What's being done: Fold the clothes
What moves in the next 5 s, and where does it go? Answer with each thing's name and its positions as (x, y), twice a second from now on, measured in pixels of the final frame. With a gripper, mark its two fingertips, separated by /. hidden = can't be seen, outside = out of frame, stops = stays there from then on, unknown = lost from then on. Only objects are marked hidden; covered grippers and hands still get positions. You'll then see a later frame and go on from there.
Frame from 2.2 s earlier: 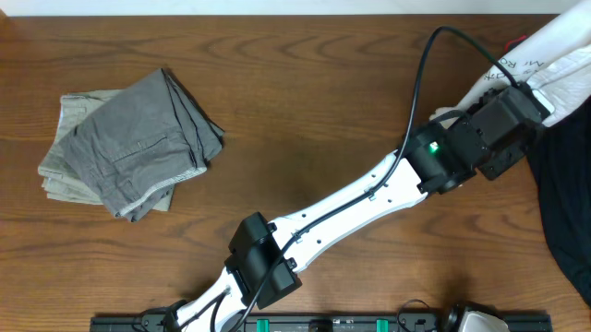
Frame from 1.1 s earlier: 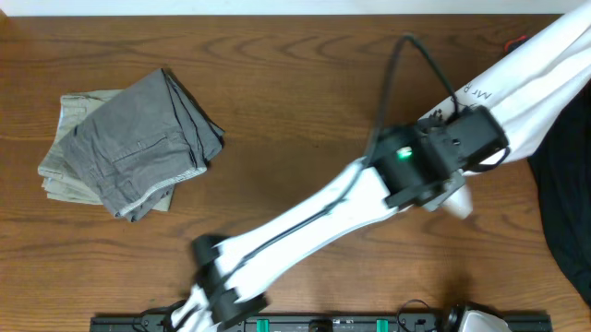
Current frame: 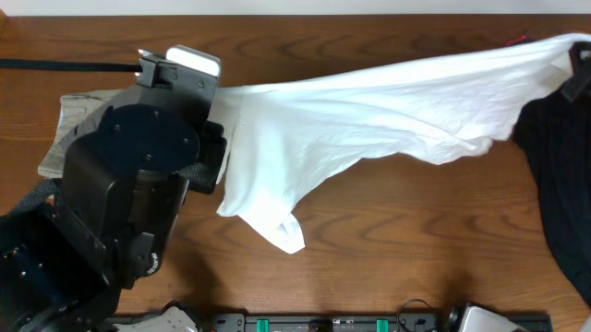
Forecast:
white t-shirt: (360, 125) (380, 152) (399, 179) (315, 178) (313, 176) (310, 173) (337, 163) (364, 156) (370, 155) stops
robot's left gripper: (191, 92)/(193, 93) (154, 134)/(156, 135) (233, 57)/(235, 58) (229, 8)/(254, 19) (187, 13)/(230, 28) (150, 41)/(206, 49) (151, 49)/(207, 54) (150, 53)/(206, 59) (152, 65)/(217, 73) (165, 101)/(223, 107) (190, 126)/(241, 133)
robot's right gripper: (580, 47)/(580, 47) outside (589, 107)/outside (527, 55)/(533, 58) (440, 88)/(458, 92) (400, 134)/(400, 134) (434, 111)/(434, 111) (493, 98)/(496, 100) (474, 83)/(488, 90) (418, 83)/(437, 84) (423, 114)/(423, 114)

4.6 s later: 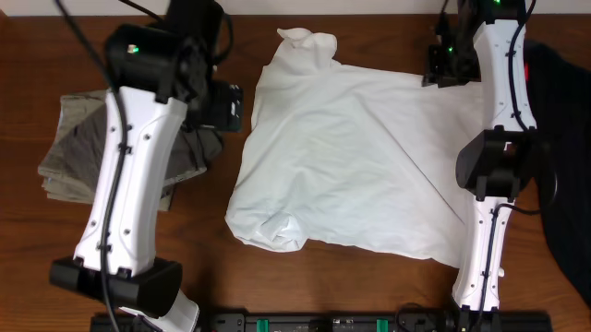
white t-shirt: (370, 155) (370, 155) (388, 137) (394, 134) (397, 132) (397, 132) (393, 137) stops
robot's left gripper: (175, 114)/(230, 121) (190, 125)/(242, 132) (193, 121)/(244, 127) (210, 133)/(258, 138) (251, 192)/(291, 196) (278, 212)/(288, 213) (265, 199)/(266, 199) (243, 172)/(278, 181) (243, 205)/(276, 210) (267, 208)/(269, 208) (271, 200)/(282, 201)
robot's right gripper: (427, 85)/(437, 86) (423, 113)/(423, 113) (447, 83)/(447, 83) (436, 70)/(448, 77) (446, 39)/(467, 46) (423, 51)/(442, 56) stops

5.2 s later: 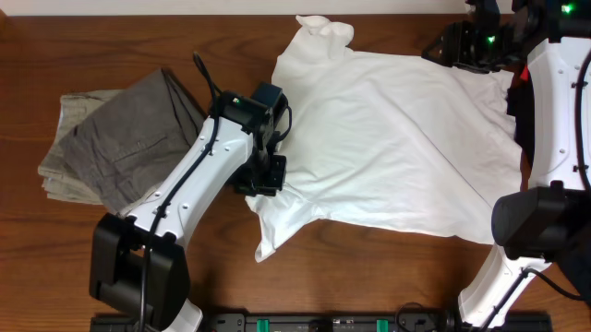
white t-shirt: (389, 140) (389, 140) (389, 140) (389, 140) (389, 140) (389, 140) (383, 145) (379, 147) stops
robot's left gripper: (259, 194)/(272, 195) (256, 225)/(285, 230) (275, 244)/(276, 244) (275, 205)/(277, 205) (234, 207)/(253, 208) (275, 225)/(291, 231) (274, 236)/(275, 236) (283, 231)/(287, 232) (260, 222)/(290, 231) (261, 206)/(272, 209) (254, 206)/(266, 209)
robot's right gripper: (423, 54)/(442, 59) (422, 55)/(443, 60) (422, 55)/(443, 60) (422, 56)/(443, 60) (421, 56)/(443, 61) (423, 57)/(447, 62) (423, 57)/(448, 62) (423, 58)/(448, 63) (429, 77)/(460, 82) (450, 154)/(450, 154) (460, 159)/(460, 159)

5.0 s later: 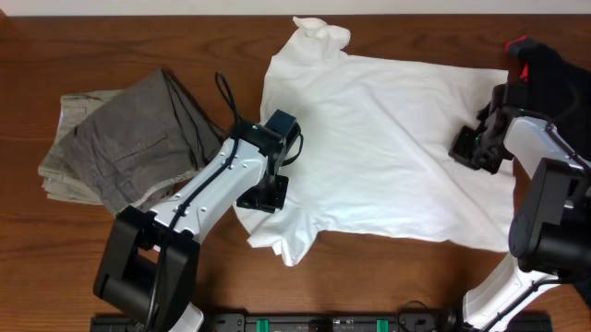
white t-shirt: (376, 149) (382, 146) (384, 145) (380, 149) (375, 152) (366, 155) (364, 156) (364, 156) (370, 156) stops
robot's left gripper: (254, 206)/(266, 209) (264, 191)/(283, 194) (275, 187)/(293, 191) (273, 207)/(274, 207) (263, 211)/(264, 212) (251, 213)/(252, 213) (254, 158)/(277, 161) (265, 175)/(266, 175) (253, 178)/(254, 178) (237, 165)/(242, 166) (263, 139)/(269, 141)
robot's right gripper: (460, 159)/(460, 159) (454, 138)/(460, 143) (463, 139)/(478, 151) (484, 135)/(494, 141) (498, 125)/(498, 125) (503, 114)/(510, 119) (489, 110)/(506, 122) (482, 140)/(497, 149) (504, 143)/(504, 143) (496, 131)/(510, 141) (459, 159)/(464, 162)

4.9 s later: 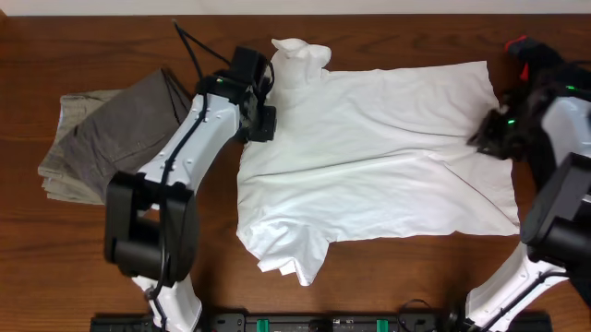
white t-shirt: (371, 155) (379, 157) (371, 155) (371, 155) (371, 155) (371, 155) (372, 155) (366, 156) (352, 159) (352, 160) (371, 163)
robot's left gripper: (258, 132)/(266, 134) (262, 153)/(265, 154) (244, 151)/(246, 151) (207, 121)/(217, 123) (197, 173)/(209, 174) (234, 212)/(251, 211) (238, 184)/(256, 180) (259, 180)/(260, 180) (227, 171)/(229, 171) (211, 175)/(217, 174) (208, 178)/(214, 177)
robot's right gripper: (466, 147)/(472, 151) (479, 173)/(482, 175) (487, 154)/(494, 158) (477, 126)/(493, 136) (484, 128)/(516, 142) (477, 132)/(504, 142) (448, 154)/(473, 162) (425, 156)/(448, 162) (423, 165)/(445, 172) (437, 179)/(444, 182) (465, 184)/(465, 184)

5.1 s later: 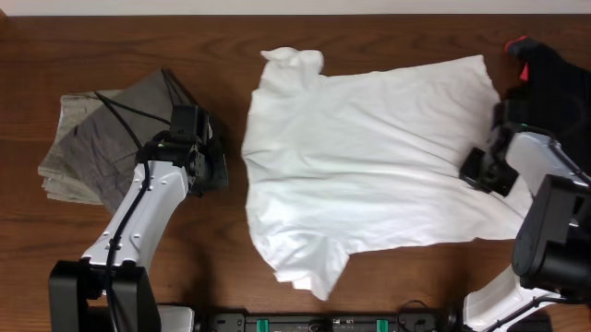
robot's left gripper: (206, 177)/(215, 176) (226, 165)/(247, 162) (255, 160)/(272, 157) (263, 162)/(264, 162) (229, 158)/(236, 155) (251, 154)/(271, 153) (251, 149)/(268, 148) (268, 149)/(271, 149) (240, 135)/(240, 135) (228, 152)/(241, 148) (259, 189)/(274, 187)
robot's right gripper: (477, 186)/(477, 186) (471, 180)/(483, 187) (437, 164)/(447, 169) (442, 169)/(445, 171) stops

